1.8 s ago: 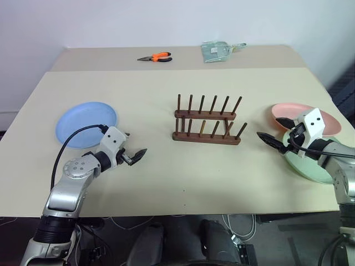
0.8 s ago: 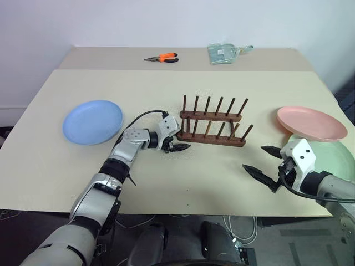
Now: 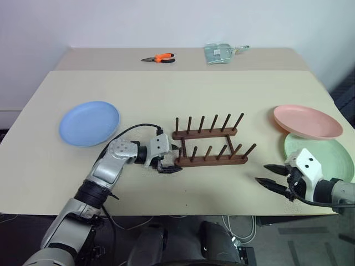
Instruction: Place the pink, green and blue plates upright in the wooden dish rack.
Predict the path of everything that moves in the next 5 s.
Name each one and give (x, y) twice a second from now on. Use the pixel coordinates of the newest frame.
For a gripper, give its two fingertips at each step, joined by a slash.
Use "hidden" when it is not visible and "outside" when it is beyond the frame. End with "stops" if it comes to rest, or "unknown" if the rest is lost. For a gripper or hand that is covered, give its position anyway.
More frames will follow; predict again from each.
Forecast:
wooden dish rack: (211, 144) (209, 133) (207, 125) (205, 124) (206, 124) (206, 123) (206, 123) (207, 123) (203, 123) stops
pink plate: (308, 122) (306, 122) (304, 121) (304, 116) (298, 82) (272, 52) (250, 86) (244, 105) (238, 103) stops
green plate: (319, 158) (318, 158) (315, 156) (314, 154) (315, 154) (315, 154) (315, 154) (317, 154) (313, 147) (311, 48) (223, 58)
blue plate: (89, 124) (90, 124) (88, 125) (85, 126) (85, 126) (85, 126) (85, 126) (86, 126) (82, 128) stops
left gripper: (183, 169)/(180, 149) (186, 158)/(181, 147) (184, 151)/(178, 146) (183, 152)/(178, 146) (188, 154)/(184, 147) (185, 154)/(181, 147) (184, 153)/(180, 147) (184, 154)/(180, 147) (186, 156)/(183, 149) (184, 154)/(180, 148) (178, 154)/(174, 147)
right gripper: (255, 178)/(263, 166) (238, 158)/(245, 151) (246, 139)/(255, 130) (281, 129)/(290, 118) (290, 101)/(293, 97) (269, 69)/(273, 67) (263, 80)/(271, 79) (302, 86)/(316, 87) (290, 129)/(298, 126) (295, 49)/(305, 45) (223, 40)/(230, 39)

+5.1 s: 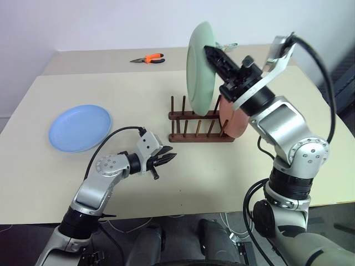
green plate: (201, 69) (207, 80) (207, 97) (208, 104) (212, 104) (208, 103) (206, 103) (209, 104) (205, 103) stops
blue plate: (80, 129) (79, 129) (79, 129) (81, 127) (85, 125) (132, 76) (156, 61) (149, 40) (169, 65) (178, 79) (179, 98)
left gripper: (177, 154)/(173, 147) (175, 153)/(171, 147) (168, 145)/(159, 135) (135, 129)/(119, 120) (87, 133)/(81, 133) (102, 71)/(102, 76) (121, 52)/(123, 56) (67, 61)/(48, 66) (124, 119)/(107, 114) (146, 138)/(132, 129) (156, 146)/(143, 136)
right gripper: (204, 47)/(210, 46) (207, 60)/(213, 59) (216, 53)/(231, 51) (212, 61)/(238, 45) (179, 102)/(197, 73) (158, 120)/(165, 85) (157, 108)/(157, 97) (142, 79)/(149, 73) (162, 68)/(169, 66) (174, 65)/(180, 65) (171, 60)/(191, 60)

